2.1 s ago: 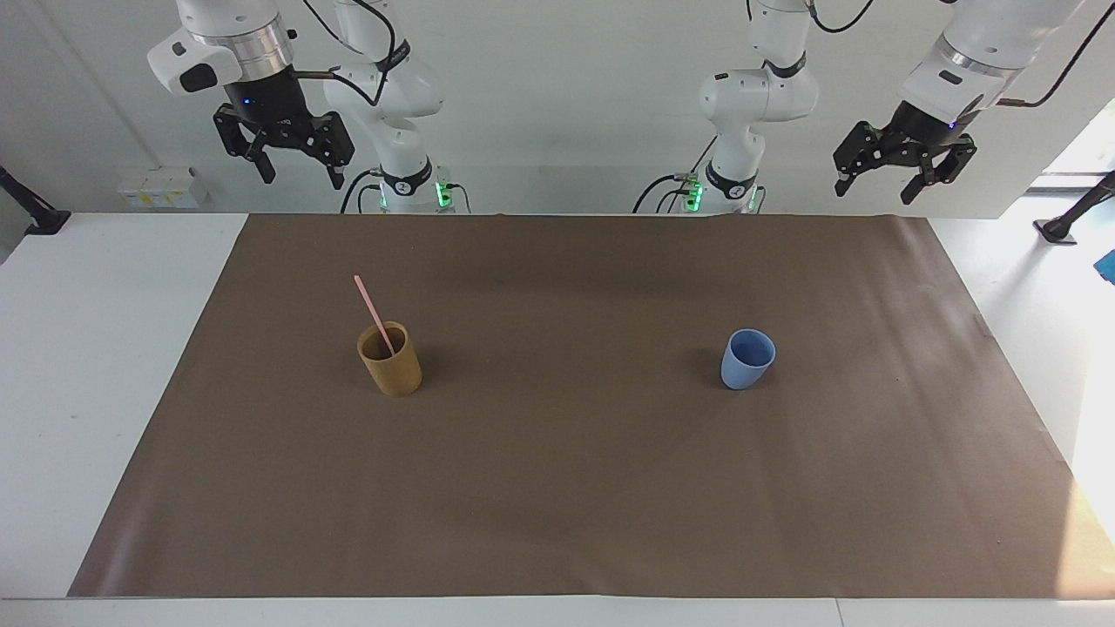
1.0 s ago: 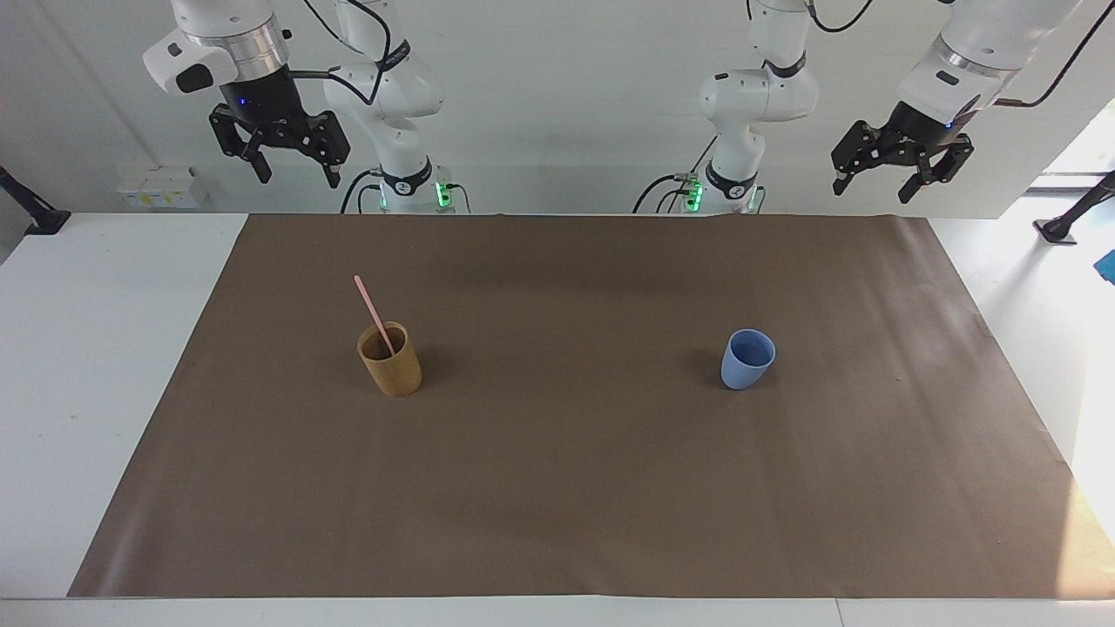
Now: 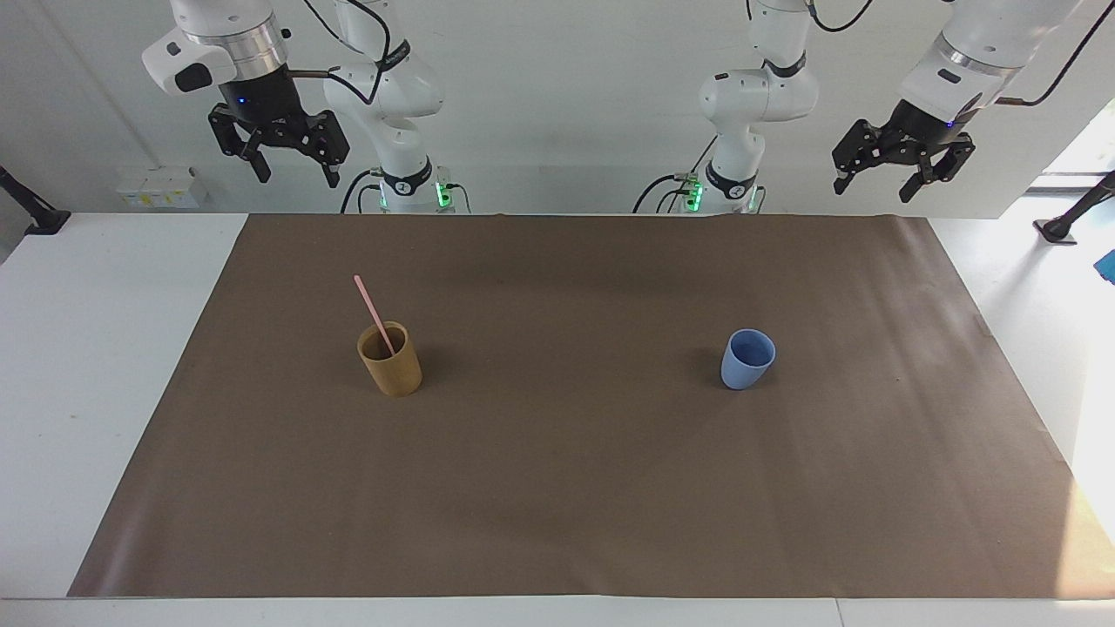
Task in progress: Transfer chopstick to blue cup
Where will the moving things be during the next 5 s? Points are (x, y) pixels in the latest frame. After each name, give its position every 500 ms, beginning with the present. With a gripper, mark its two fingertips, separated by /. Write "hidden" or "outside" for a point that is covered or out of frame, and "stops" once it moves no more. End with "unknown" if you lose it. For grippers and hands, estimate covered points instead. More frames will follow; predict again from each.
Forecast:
blue cup: (747, 359) (747, 359) (747, 359) (747, 359) (750, 362) (733, 362) (660, 349) (596, 341) (589, 347) stops
robot's left gripper: (843, 189)/(904, 196) (836, 230)/(895, 235) (788, 335)/(838, 333) (758, 363)/(803, 360) (769, 365)/(783, 364) (774, 363)/(776, 363) (668, 339)/(671, 339) (613, 339)/(615, 339) (607, 348)/(610, 348) (602, 350)/(628, 346) (723, 311)/(779, 307)
robot's right gripper: (267, 178)/(331, 183) (267, 178)/(331, 183) (267, 178)/(331, 183) (267, 178)/(331, 183) (267, 178)/(331, 183) (249, 179)/(313, 186) (256, 199)/(319, 205) (267, 251)/(330, 252) (310, 293)/(367, 291) (342, 294)/(373, 289) (360, 289)/(365, 288)

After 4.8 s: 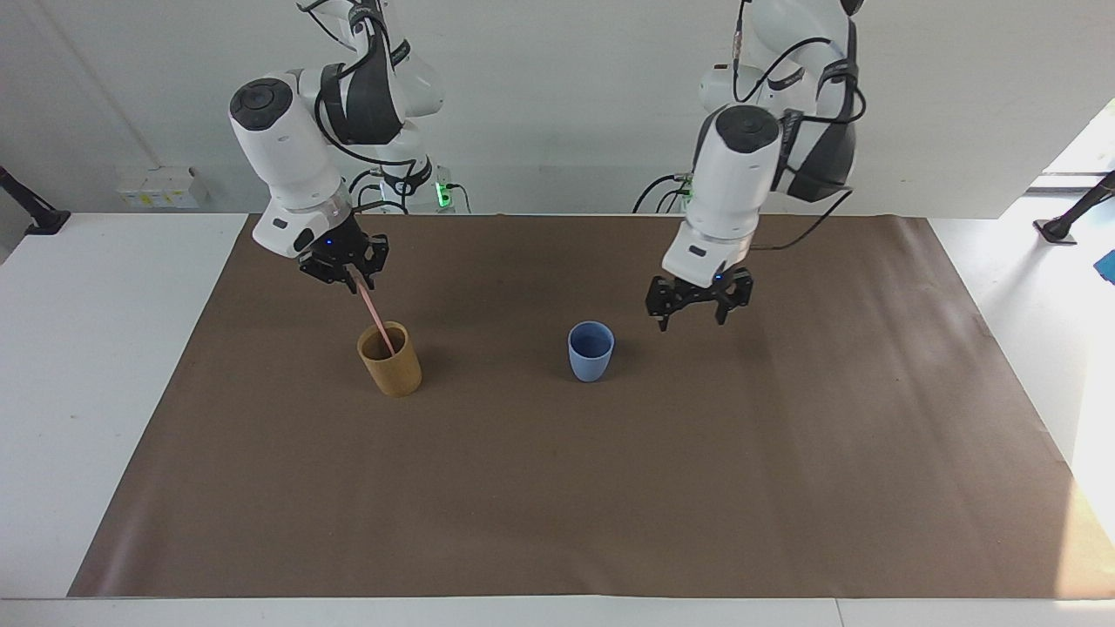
pink chopstick: (380, 327) (377, 324) (388, 296) (459, 279) (565, 282) (598, 309) (599, 315) (596, 328) (611, 345) stops
robot's left gripper: (661, 329)/(713, 323) (793, 285)/(852, 287) (839, 243)/(901, 248) (856, 205)/(920, 212) (854, 200)/(916, 208) (853, 199)/(916, 207) (854, 199)/(917, 208) (863, 199)/(926, 208) stops
robot's right gripper: (353, 290)/(372, 285) (358, 289)/(363, 288) (363, 231)/(368, 230) (453, 213)/(458, 213) (564, 223)/(567, 225) (600, 257)/(604, 259) (599, 270)/(602, 273) (596, 295)/(600, 299) (571, 290)/(600, 318) (486, 306)/(529, 328) (364, 264)/(418, 274)

